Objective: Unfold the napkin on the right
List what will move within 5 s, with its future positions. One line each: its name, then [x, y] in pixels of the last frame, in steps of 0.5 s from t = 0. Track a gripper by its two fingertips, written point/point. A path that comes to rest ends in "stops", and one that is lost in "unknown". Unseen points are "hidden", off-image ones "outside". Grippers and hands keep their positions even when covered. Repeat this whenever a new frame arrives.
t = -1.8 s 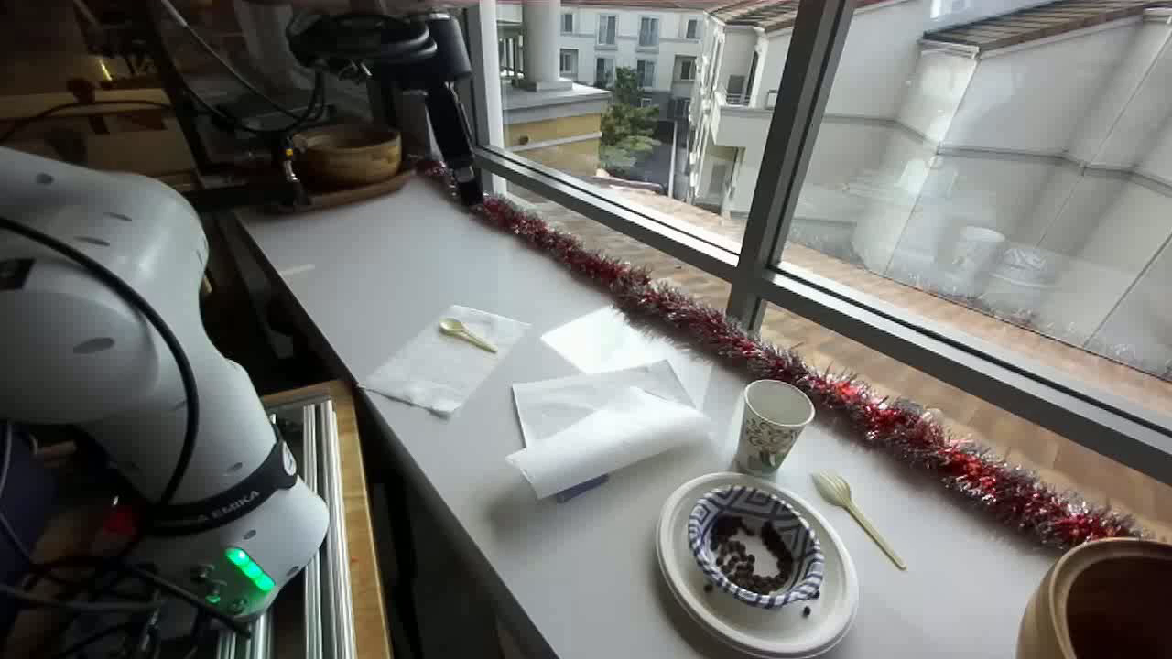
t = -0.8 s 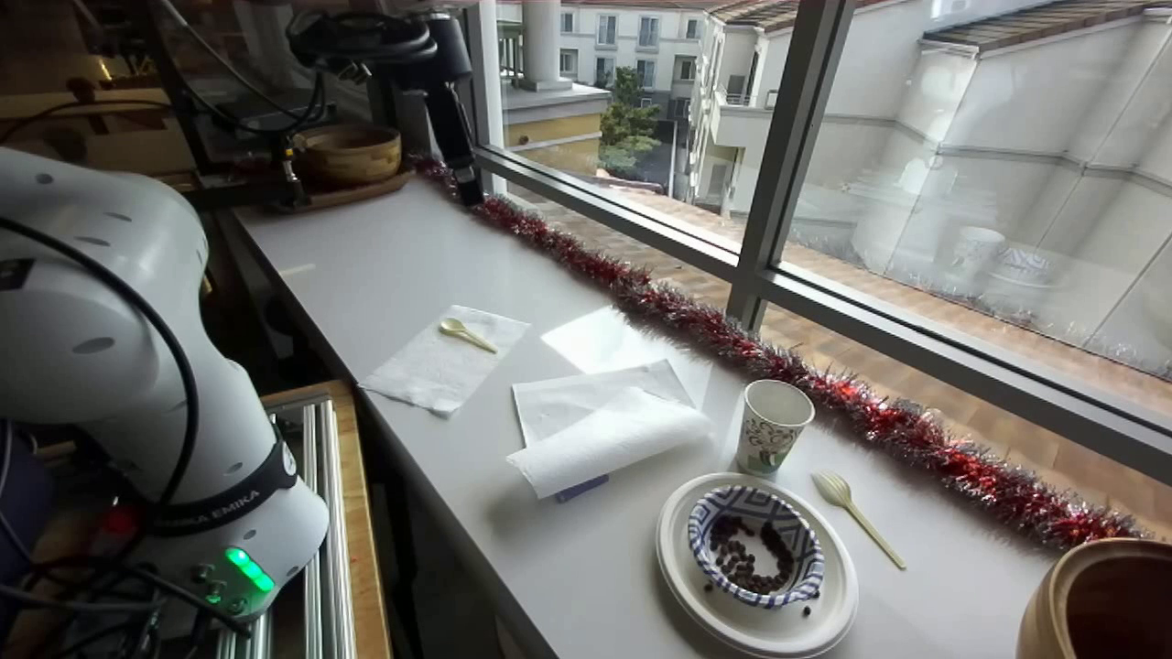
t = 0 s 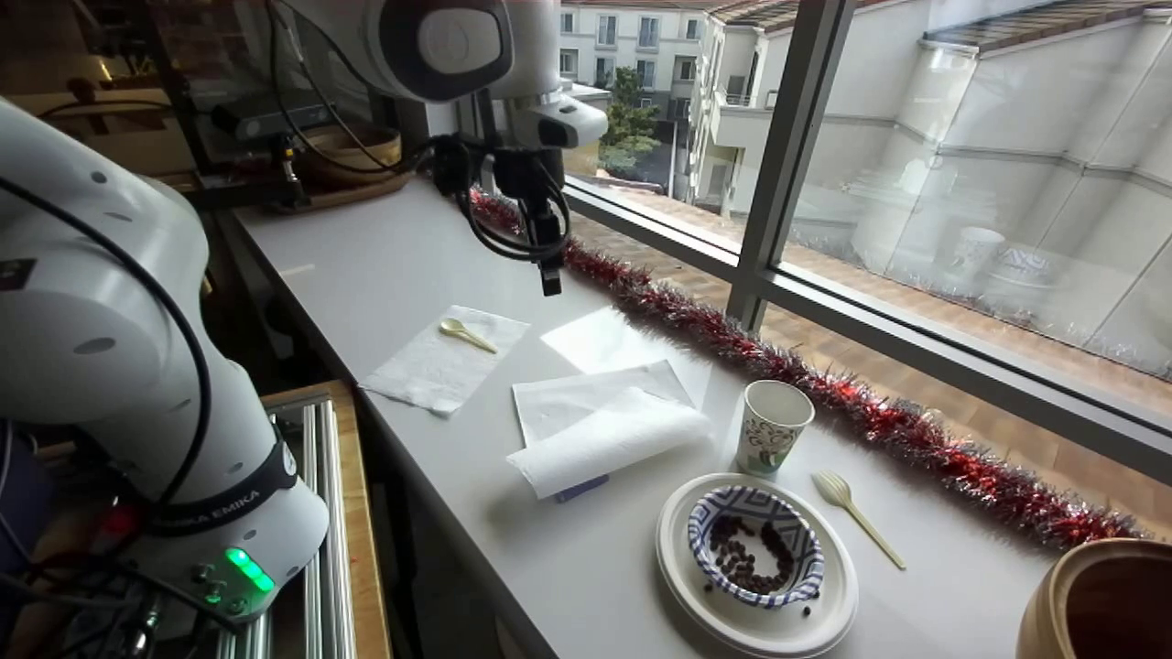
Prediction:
gripper: [550, 291]/[539, 262] [578, 347]/[561, 313] [587, 385]/[563, 352] [596, 422]/[562, 393] [598, 440]/[562, 416] [597, 449]/[574, 435] [607, 457]/[570, 434] [602, 459]/[567, 438] [600, 461]/[574, 445] [598, 456]/[582, 446] [591, 452]/[586, 449]

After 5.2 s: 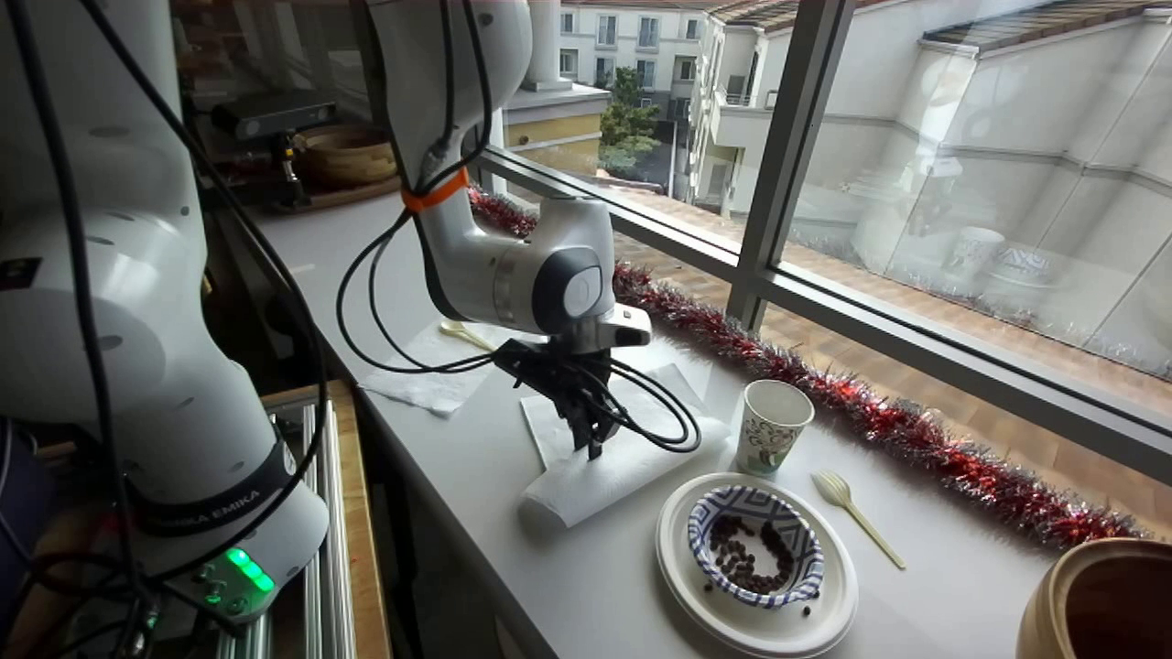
large white napkin: [613, 441] [610, 440] [612, 443] [614, 438] [614, 422] [603, 362] [596, 301] [612, 307] [629, 313] [646, 337] [683, 400]
gripper: [595, 454]/[582, 446] [601, 459]/[575, 441] [588, 451]/[584, 449] [587, 449]/[584, 447] [590, 400]/[588, 399] [586, 312]/[584, 310] [567, 141]/[566, 138] [573, 109]/[571, 107] [664, 118]/[662, 117] [679, 156]/[677, 155] [623, 209]/[621, 208]

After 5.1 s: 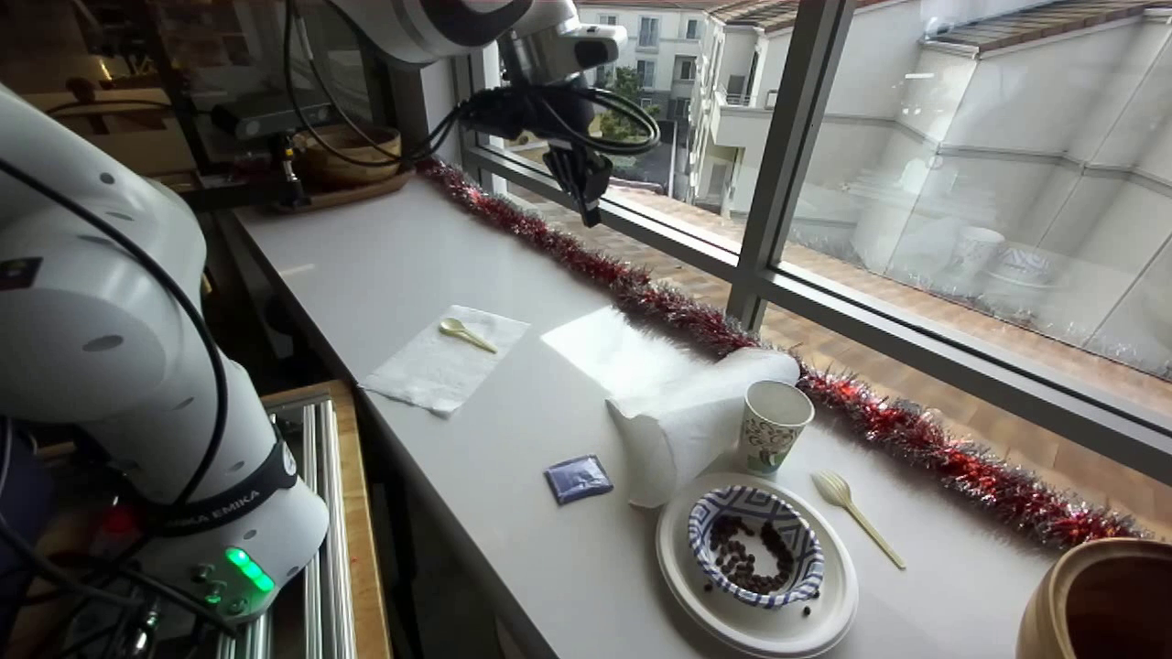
gripper: [595, 224]/[594, 223] [539, 255]/[536, 254] [569, 294]/[550, 280] [594, 337]/[565, 311] [596, 353]/[571, 327] [622, 374]/[599, 350] [628, 394]/[603, 372] [632, 403]/[609, 383] [630, 412]/[616, 396] [623, 409]/[619, 402] [626, 386]/[625, 385]

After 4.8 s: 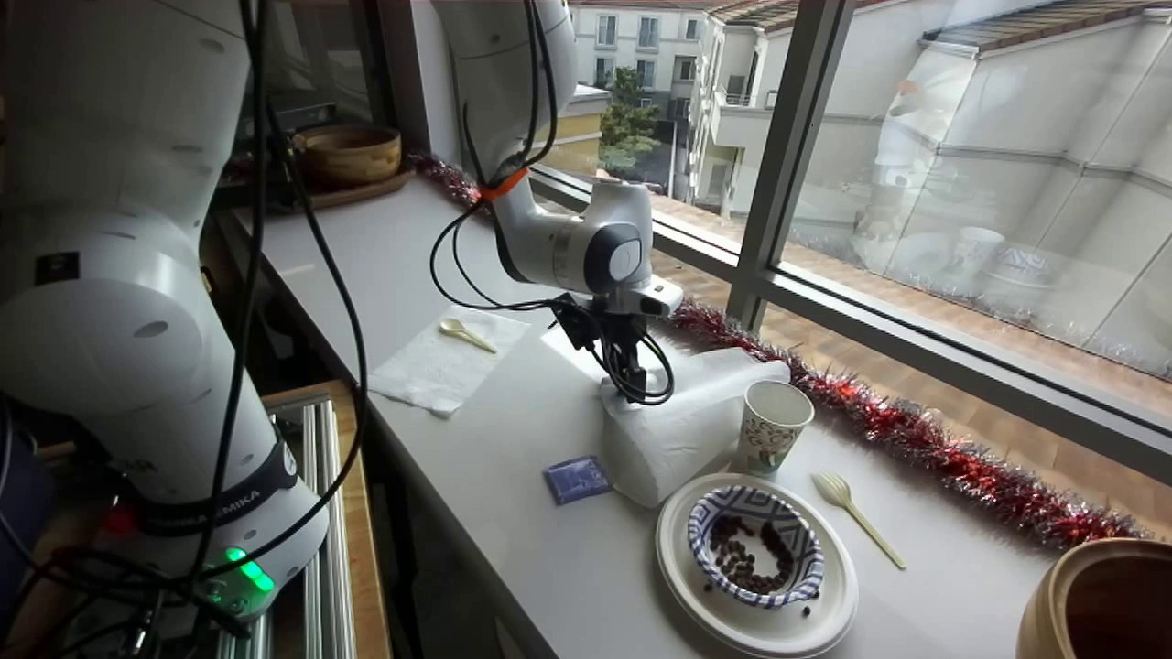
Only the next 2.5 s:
large white napkin: [692, 421] [672, 382] [615, 356] [593, 364] [590, 373] [590, 373]
gripper: [624, 402]/[622, 399] [605, 349]/[604, 348] [541, 309]/[540, 307] [510, 300]/[506, 296] [534, 302]/[514, 281] [562, 290]/[531, 261]

